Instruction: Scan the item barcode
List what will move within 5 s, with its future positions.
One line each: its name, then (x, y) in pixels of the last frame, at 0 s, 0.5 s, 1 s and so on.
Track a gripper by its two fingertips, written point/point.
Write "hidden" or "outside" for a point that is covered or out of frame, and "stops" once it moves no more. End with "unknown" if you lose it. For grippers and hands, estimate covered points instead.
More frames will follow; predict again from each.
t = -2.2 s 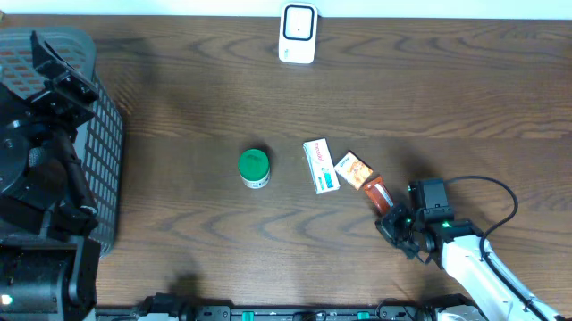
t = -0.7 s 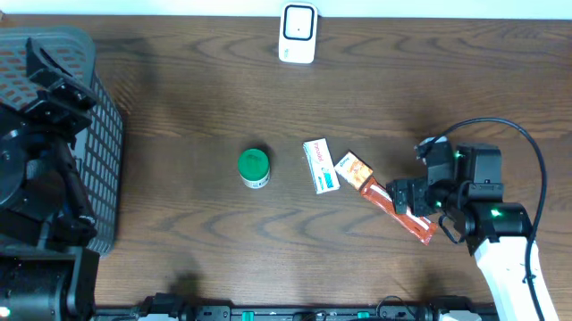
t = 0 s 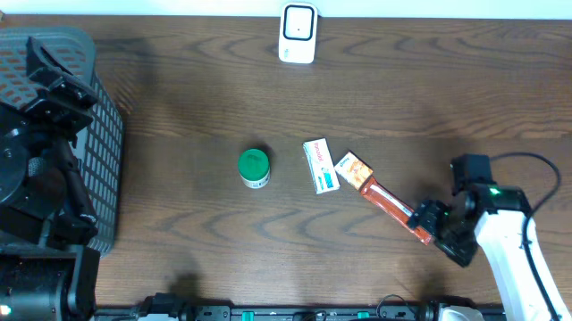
red snack bar: (399, 210) (399, 210) (386, 203) (374, 196) (360, 185) (356, 184) (356, 184) (359, 183) (362, 182) (361, 183) (356, 191)
small orange tissue pack: (353, 169) (353, 169) (348, 159) (343, 149) (337, 136) stops
robot's left gripper: outside/(33, 46) outside/(33, 46) outside/(33, 46) outside/(34, 46) outside/(34, 47) outside/(42, 43) (5, 73)/(55, 35) (5, 71)/(55, 33) (4, 70)/(54, 32) (1, 72)/(51, 33) outside/(41, 39)
robot's right gripper: (414, 227)/(448, 253) (410, 237)/(437, 274) (414, 214)/(435, 251) (414, 196)/(431, 223) (386, 209)/(386, 209) (369, 199)/(391, 208) (361, 196)/(394, 198) (346, 184)/(379, 179) (346, 186)/(376, 183) (353, 193)/(373, 195) (358, 198)/(358, 198)

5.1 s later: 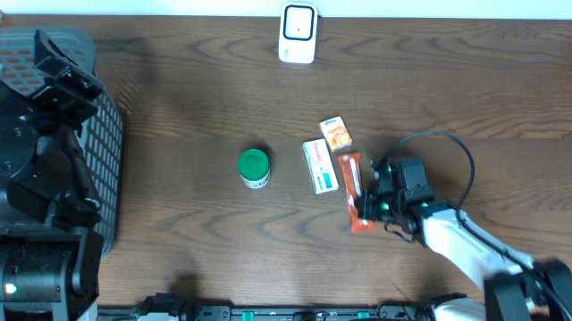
red snack bar: (356, 192) (337, 188) (303, 199) (313, 164) (321, 63) (323, 34) (319, 41) (459, 34) hidden (570, 212) (570, 219)
robot's left gripper: outside/(41, 39) outside/(42, 39) outside/(45, 40) outside/(50, 47) outside/(51, 48) (3, 84)/(54, 46) (21, 73)/(71, 38) outside/(47, 47) outside/(17, 69) stops
robot's right gripper: (359, 206)/(359, 206) (357, 188)/(357, 188) (312, 209)/(312, 209) (323, 181)/(323, 181) (339, 74)/(339, 74) (330, 30)/(330, 30) (323, 47)/(323, 47) (452, 5)/(452, 5) outside outside (472, 76)/(509, 97)

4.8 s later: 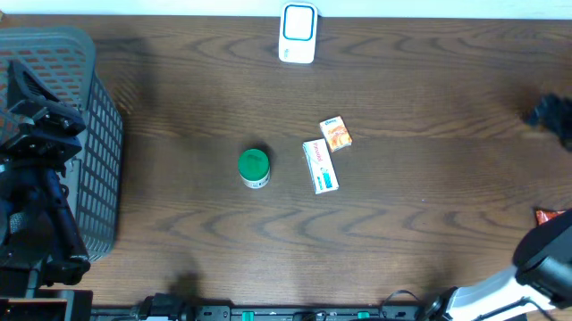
small orange tissue pack: (335, 133) (335, 133) (335, 133) (335, 133) (333, 134) (343, 135) (360, 140) (365, 146) (333, 126) (301, 106) (282, 95)
robot's right gripper: (529, 115)/(570, 140) (353, 83)/(388, 110) (335, 108)/(358, 142) (329, 113)/(350, 145) (327, 124)/(342, 146) (326, 128)/(342, 144) (362, 130)/(376, 148) (361, 141)/(375, 161) (359, 142)/(372, 162) (310, 126)/(323, 138) (270, 54)/(296, 55)

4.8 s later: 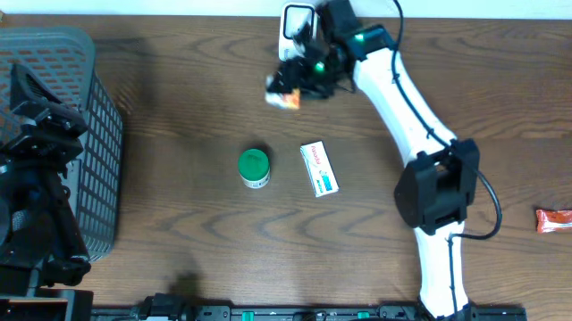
small orange tissue pack: (282, 95) hidden hidden hidden hidden hidden (543, 161) stops
white Panadol box: (319, 169) (319, 169) (319, 169) (319, 169) (319, 169) (319, 169) (319, 169) (319, 169) (319, 169) (317, 167) (309, 162)
robot's left gripper: outside/(21, 70) outside/(21, 71) outside/(22, 71) outside/(22, 71) outside/(20, 71) outside/(22, 63) (12, 83)/(70, 56) (11, 82)/(69, 55) (0, 88)/(60, 60) outside/(51, 70) outside/(51, 70)
robot's right gripper: (268, 85)/(290, 89) (286, 7)/(314, 6) (283, 12)/(307, 10) (291, 23)/(316, 20) (412, 35)/(443, 36) (541, 111)/(565, 125) (549, 144)/outside (474, 77)/(483, 83) (342, 123)/(342, 123) (351, 178)/(351, 178) (324, 191)/(324, 191)

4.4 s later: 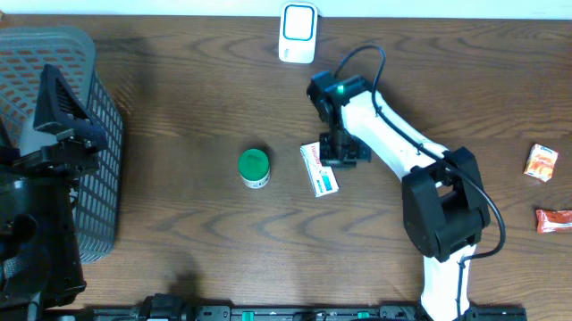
white Panadol box: (319, 169) (311, 163) (302, 158) (294, 152) (294, 152) (294, 152) (298, 156) (319, 165) (327, 167) stops
robot's right gripper: (346, 170)/(346, 170) (334, 190)/(334, 190) (291, 178)/(291, 178) (295, 165)/(295, 165) (278, 137)/(278, 137) (273, 126)/(273, 126) (274, 144)/(274, 144) (318, 194)/(318, 194) (331, 194)/(333, 193) (301, 161)/(343, 144) (303, 168)/(333, 142)

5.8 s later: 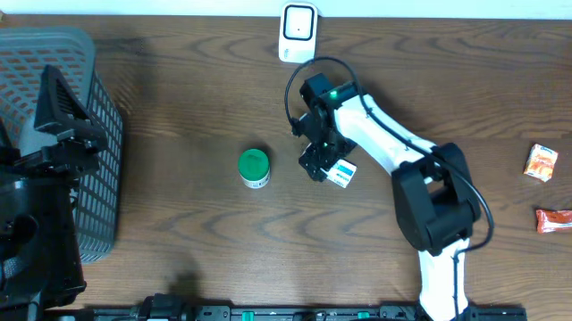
white Panadol box: (329, 167) (325, 169) (313, 168) (299, 175) (296, 155) (300, 106) (299, 53) (294, 22) (289, 15) (285, 16) (282, 20)
robot's left gripper: outside/(52, 70) outside/(52, 71) outside/(53, 71) outside/(53, 71) outside/(54, 72) (5, 89)/(65, 62) (19, 78)/(77, 52) (21, 80)/(79, 54) (37, 70)/(92, 45) (41, 68)/(96, 43) (41, 68)/(96, 43)
robot's right gripper: (314, 177)/(339, 152) (321, 176)/(332, 164) (316, 176)/(325, 167) (294, 186)/(302, 180) (298, 162)/(306, 153) (296, 107)/(306, 97) (298, 52)/(308, 42) (305, 29)/(313, 18) (291, 5)/outside (284, 20)/(287, 10) (287, 27)/(288, 16)

